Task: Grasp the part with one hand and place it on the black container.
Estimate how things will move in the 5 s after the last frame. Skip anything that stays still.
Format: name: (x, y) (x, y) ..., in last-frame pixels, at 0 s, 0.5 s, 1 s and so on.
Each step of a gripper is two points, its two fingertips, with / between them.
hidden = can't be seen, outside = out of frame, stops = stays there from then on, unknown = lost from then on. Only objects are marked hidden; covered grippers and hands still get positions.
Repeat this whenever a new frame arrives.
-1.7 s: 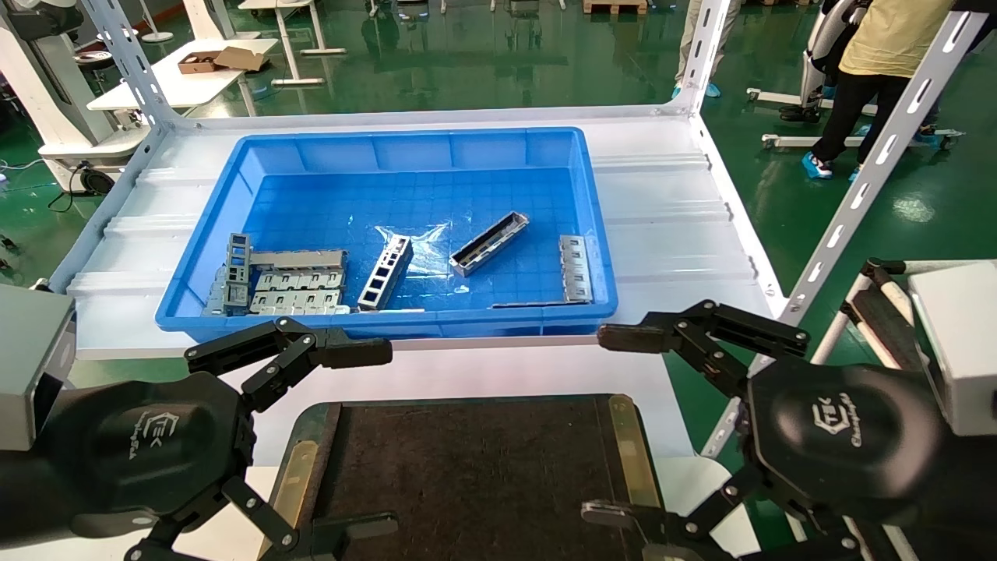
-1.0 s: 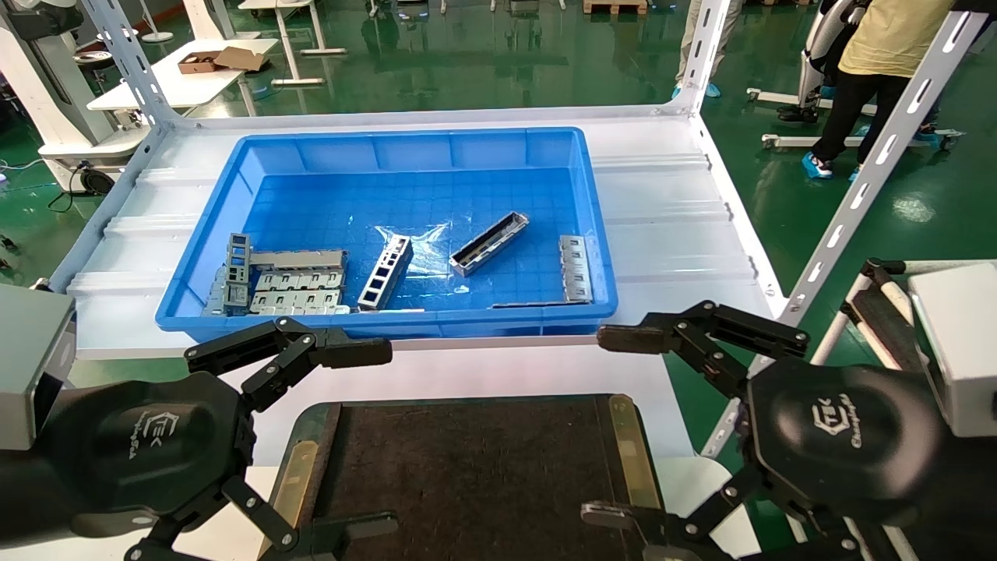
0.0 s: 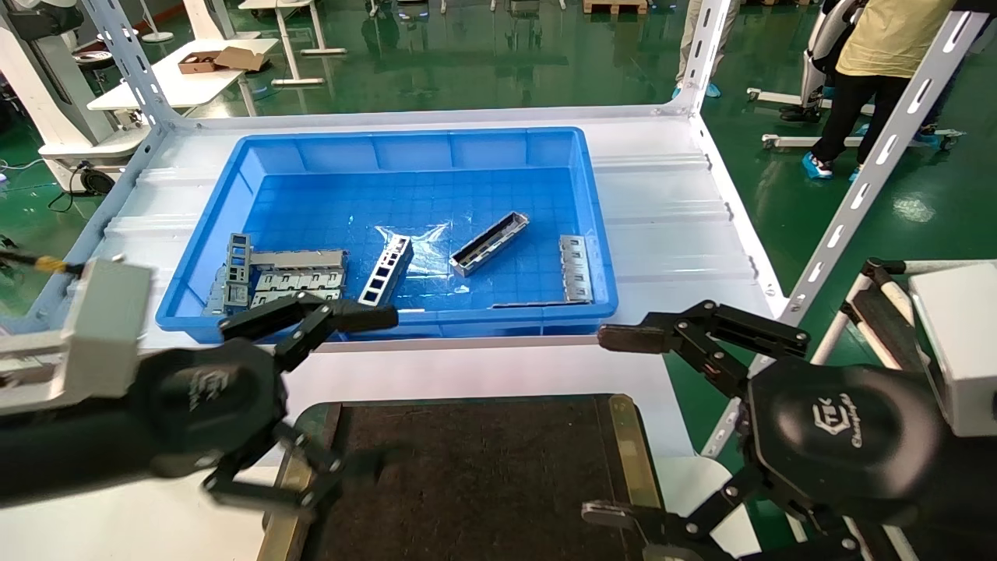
rectangular metal bracket: (489, 243) (489, 243) (489, 243) (489, 243) (489, 243) (489, 243) (486, 242) (499, 228) (533, 205) (553, 269) (561, 390)
robot's left gripper: (405, 433)/(389, 326) (470, 304)/(437, 236) (500, 244)/(462, 196) (509, 249)/(471, 207) (500, 256)/(461, 218) (492, 262)/(457, 231) (483, 261)/(461, 243) (491, 247)/(480, 238) (525, 219)/(515, 208) (542, 275)/(533, 260) (535, 414)/(526, 394)
robot's right gripper: (599, 514)/(599, 336) (599, 514)/(599, 336) (599, 514)/(599, 336) (599, 514)/(599, 336) (599, 514)/(598, 336) (591, 503)/(592, 343) (573, 466)/(576, 367) (565, 430)/(566, 396) (564, 417)/(564, 408) stops

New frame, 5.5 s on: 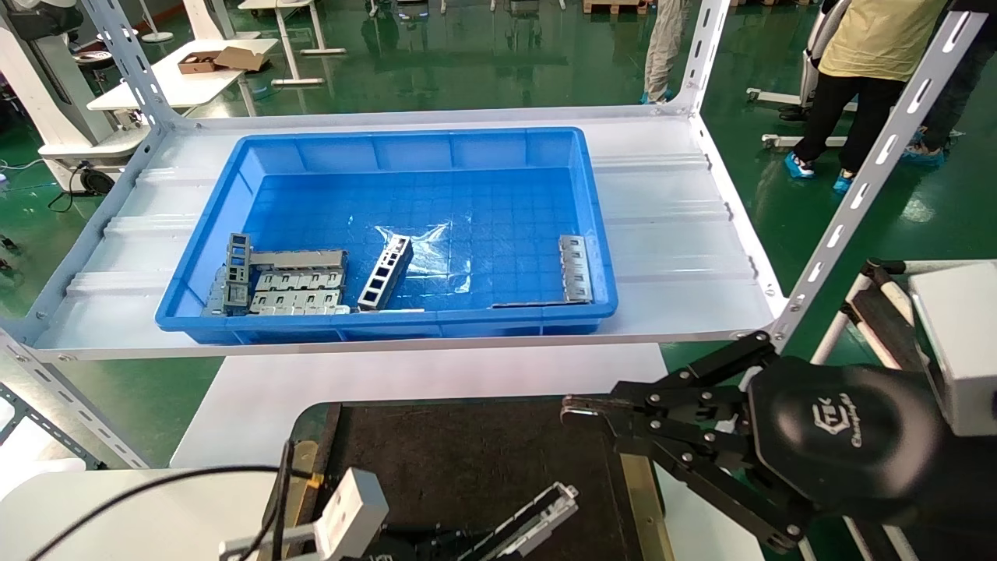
rectangular metal bracket: (516, 535) (502, 507) (489, 462) (483, 458) (479, 463) stops
robot's left gripper: (508, 548)/(498, 531) (500, 525)/(488, 519) (494, 474)/(482, 473) (486, 472)/(474, 473) (483, 478)/(471, 479) (482, 479)/(469, 481) (491, 473)/(468, 476) (501, 469)/(460, 468) (489, 493)/(441, 476) (465, 527)/(423, 488) (444, 550)/(412, 492)
robot's right gripper: (564, 417)/(564, 408) (564, 417)/(564, 408) (564, 417)/(564, 408) (564, 417)/(564, 408) (564, 417)/(564, 408) (564, 422)/(565, 404) (568, 451)/(570, 379) (585, 493)/(586, 349) (597, 512)/(597, 337) stops

